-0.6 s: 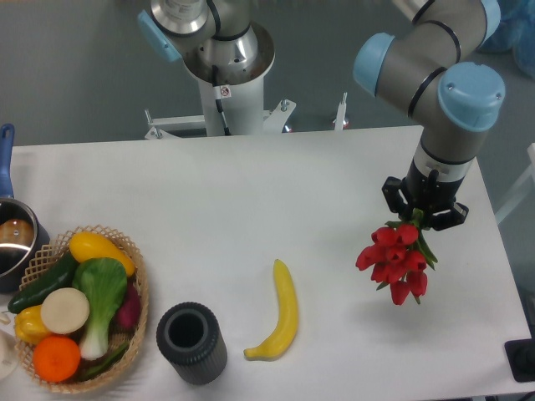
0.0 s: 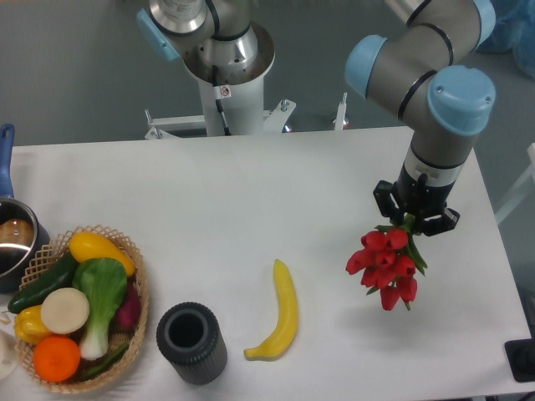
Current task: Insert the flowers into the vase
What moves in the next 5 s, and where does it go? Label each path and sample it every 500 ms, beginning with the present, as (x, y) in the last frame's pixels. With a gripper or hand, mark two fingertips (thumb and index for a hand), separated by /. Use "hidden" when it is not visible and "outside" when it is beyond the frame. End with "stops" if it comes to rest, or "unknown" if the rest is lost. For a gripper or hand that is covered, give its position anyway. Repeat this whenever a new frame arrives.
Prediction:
red tulip bouquet: (387, 264) (341, 290) (294, 316) (255, 328) (225, 318) (189, 295) (154, 265) (149, 263) (148, 287) (146, 306) (163, 333)
gripper: (405, 233)/(405, 233) (367, 269)/(367, 269) (316, 303)/(316, 303) (261, 306)/(261, 306) (243, 310)/(241, 308) (208, 303)/(203, 299) (168, 270)/(162, 263) (164, 274)/(157, 264) (163, 300)/(155, 288) (157, 318)/(150, 307) (171, 338)/(163, 326)

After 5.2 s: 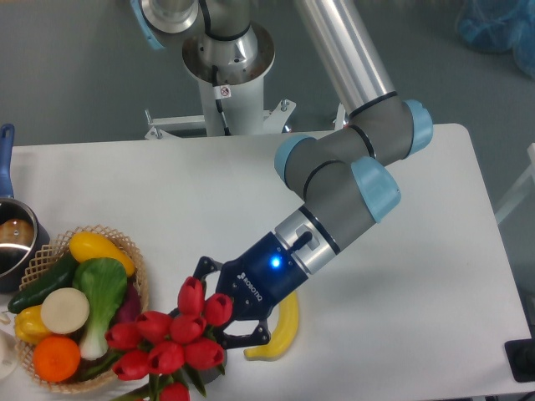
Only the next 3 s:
red tulip bouquet: (173, 343) (178, 349) (170, 333) (174, 325) (179, 316) (183, 307) (184, 233)
dark ribbed vase: (192, 343) (199, 341) (203, 335) (204, 331) (205, 327) (206, 322) (205, 262)
human hand: outside outside outside outside outside (229, 353)/(174, 341) (226, 290)/(175, 273)
gripper: (185, 353)/(176, 341) (194, 355)/(184, 343) (194, 343)/(172, 317) (212, 341)/(173, 296) (264, 310)/(220, 271) (342, 289)/(292, 265) (423, 256)/(373, 240)

